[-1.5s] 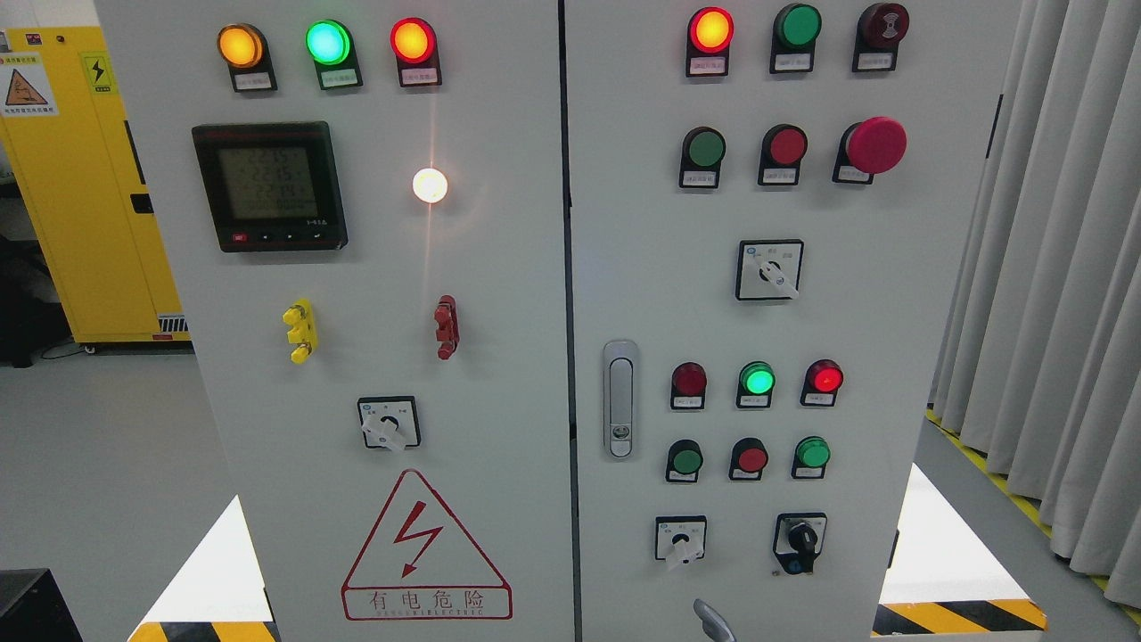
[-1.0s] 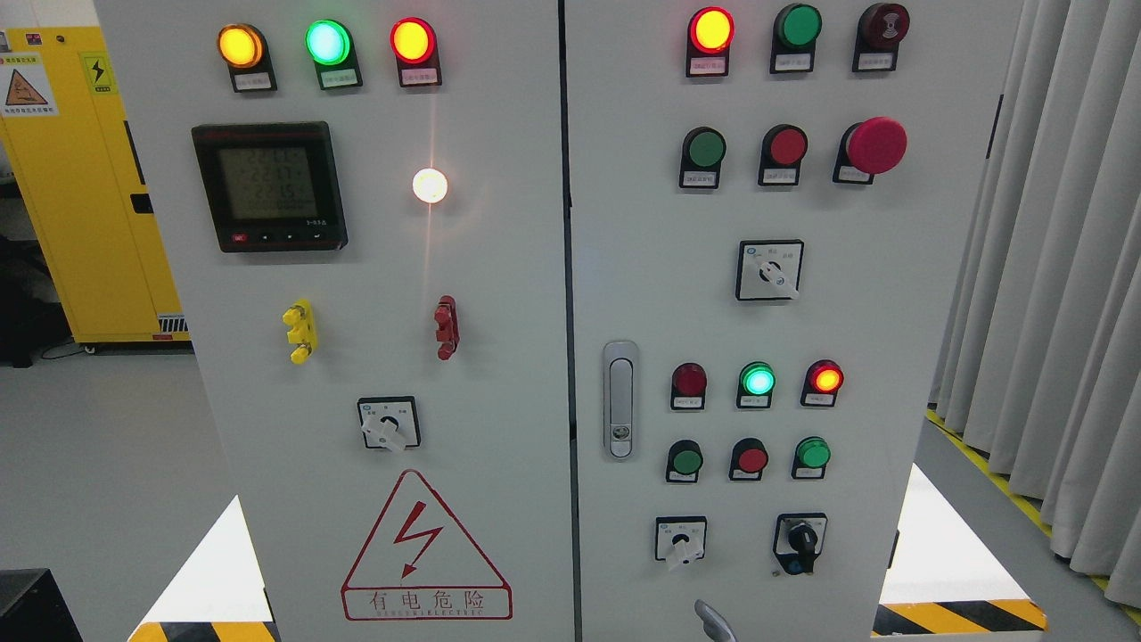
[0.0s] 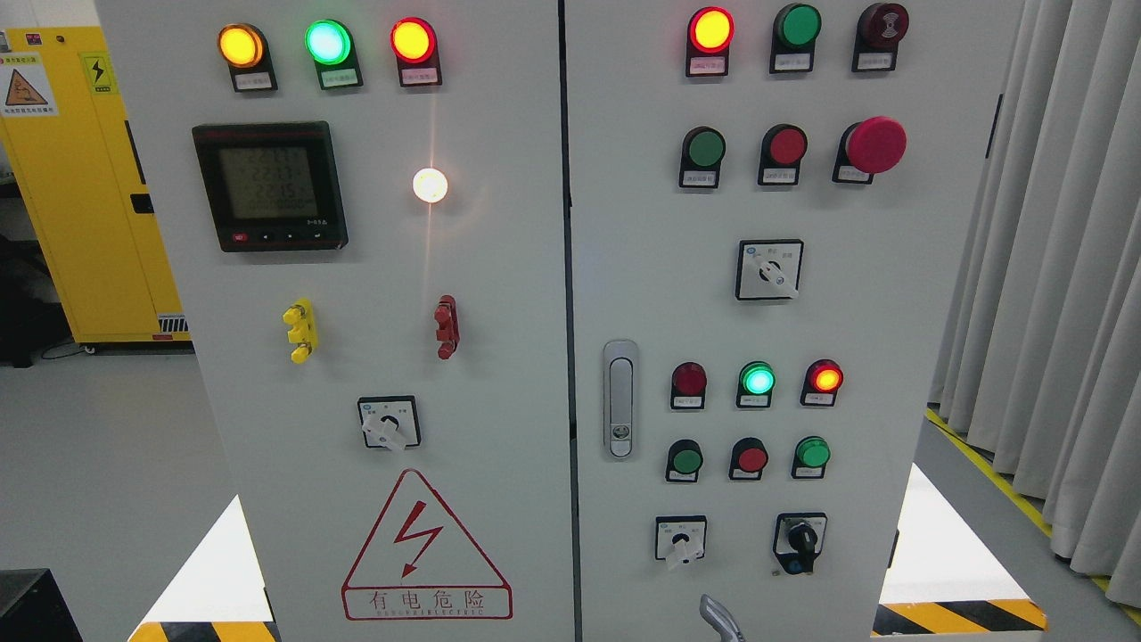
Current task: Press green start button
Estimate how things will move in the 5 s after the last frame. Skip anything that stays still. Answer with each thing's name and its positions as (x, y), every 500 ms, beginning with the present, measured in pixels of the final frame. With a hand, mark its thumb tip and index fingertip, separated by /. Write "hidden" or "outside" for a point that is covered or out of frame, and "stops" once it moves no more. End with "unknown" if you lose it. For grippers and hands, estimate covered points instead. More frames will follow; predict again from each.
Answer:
robot hand: (736, 640)/(704, 599) (740, 640)/(712, 584) (745, 640)/(720, 570) (749, 640)/(727, 555) (748, 616)/(727, 531) (745, 589)/(727, 507) (733, 573)/(710, 494) (724, 562)/(701, 484) (718, 556)/(693, 478) stops

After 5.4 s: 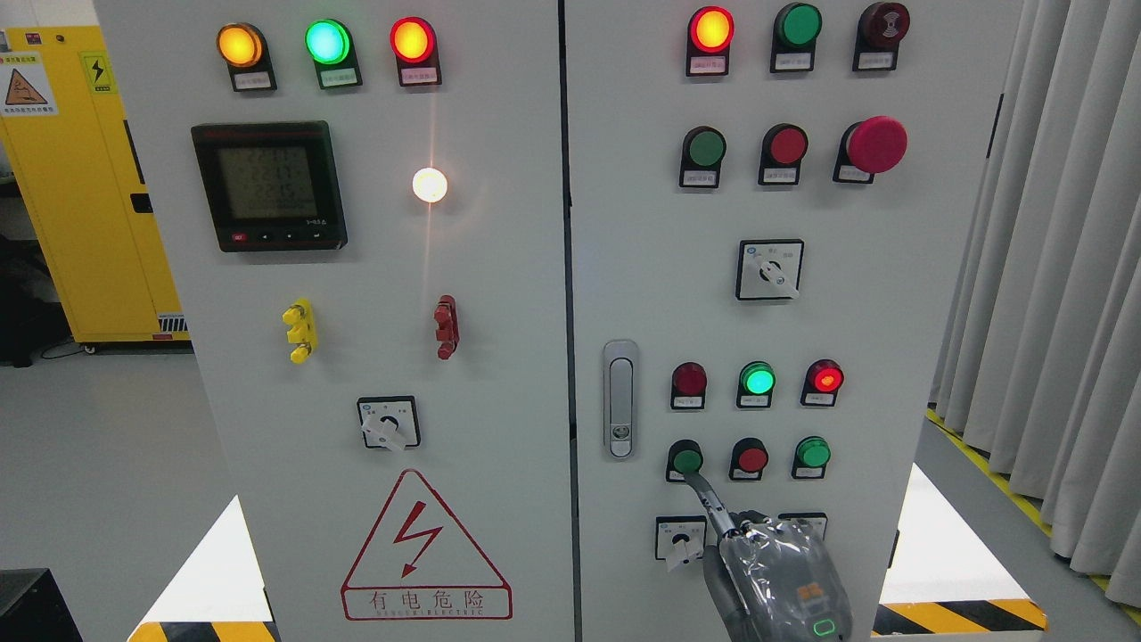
robot hand: (710, 551)/(686, 473) (711, 549)/(688, 471) (713, 546)/(691, 469) (711, 544)/(691, 469) (710, 542)/(690, 467) (709, 540)/(690, 467) (708, 540)/(688, 467) (712, 542)/(697, 467) (719, 552)/(703, 471) (712, 570)/(706, 483) (692, 613)/(698, 516)

